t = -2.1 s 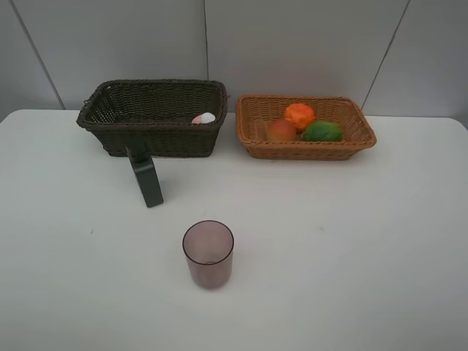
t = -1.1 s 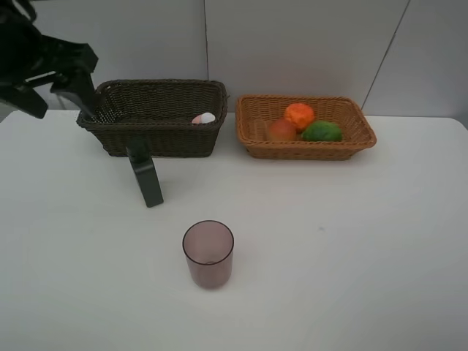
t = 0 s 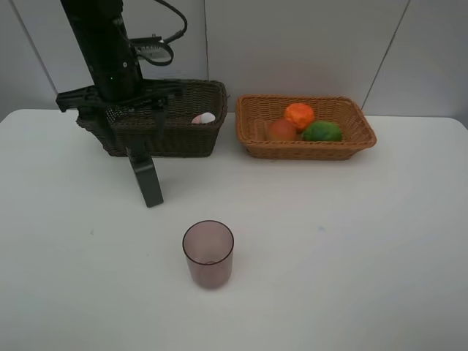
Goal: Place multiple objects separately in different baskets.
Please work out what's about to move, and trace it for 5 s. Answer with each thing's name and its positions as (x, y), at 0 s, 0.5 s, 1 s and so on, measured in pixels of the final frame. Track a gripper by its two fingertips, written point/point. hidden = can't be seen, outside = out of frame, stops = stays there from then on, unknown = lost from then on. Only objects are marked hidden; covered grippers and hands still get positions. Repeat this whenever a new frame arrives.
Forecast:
dark green bottle: (146, 176) (146, 176) (146, 176) (146, 176) (147, 176) (146, 174) (129, 127) (112, 59) (145, 79) (161, 107) (165, 108)
black robot gripper: (112, 149)/(160, 140) (114, 159)/(163, 150) (117, 169)/(166, 160) (123, 175)/(166, 168) (135, 177)/(160, 173) (136, 176)/(159, 172) (116, 126)/(145, 123) (99, 59)/(128, 58) (135, 83)/(157, 83) (149, 108)/(173, 108) (139, 97)/(181, 95)

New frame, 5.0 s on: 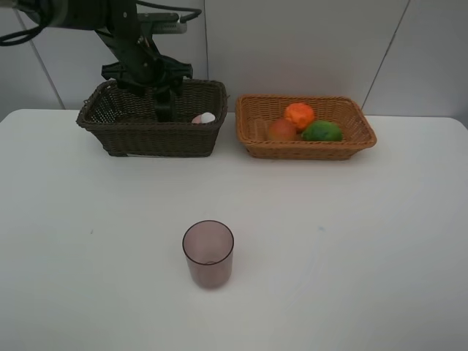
translucent pink cup: (208, 254) (208, 254) (208, 254) (208, 254) (208, 254) (208, 254) (208, 255) (204, 255) (201, 254) (200, 249) (183, 208)
black robot gripper: (139, 97)/(181, 95) (149, 88)/(193, 92) (178, 140)/(200, 159) (192, 195)/(201, 218) (196, 219)/(204, 239) (195, 232)/(201, 252) (201, 244)/(206, 263) (203, 257)/(207, 271) (203, 263)/(205, 273) (203, 257)/(207, 267) (184, 209)/(189, 214)

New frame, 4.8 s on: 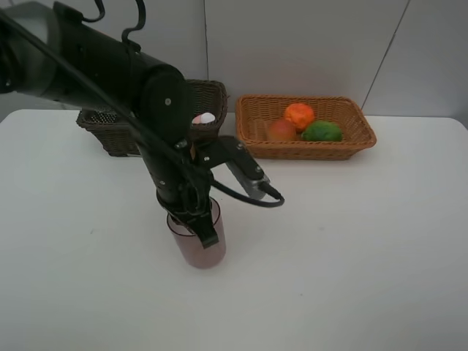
translucent pink cup: (197, 233) (151, 154) (113, 101) (111, 92) (123, 103) (129, 110) (134, 113) (140, 114) stops
black robot gripper: (205, 238)/(211, 246) (138, 148)/(145, 147) (99, 95)/(105, 95) (96, 89)/(101, 89) (109, 102)/(115, 102) (109, 107)/(129, 108) (83, 97)/(126, 101) (53, 83)/(102, 90) outside outside outside

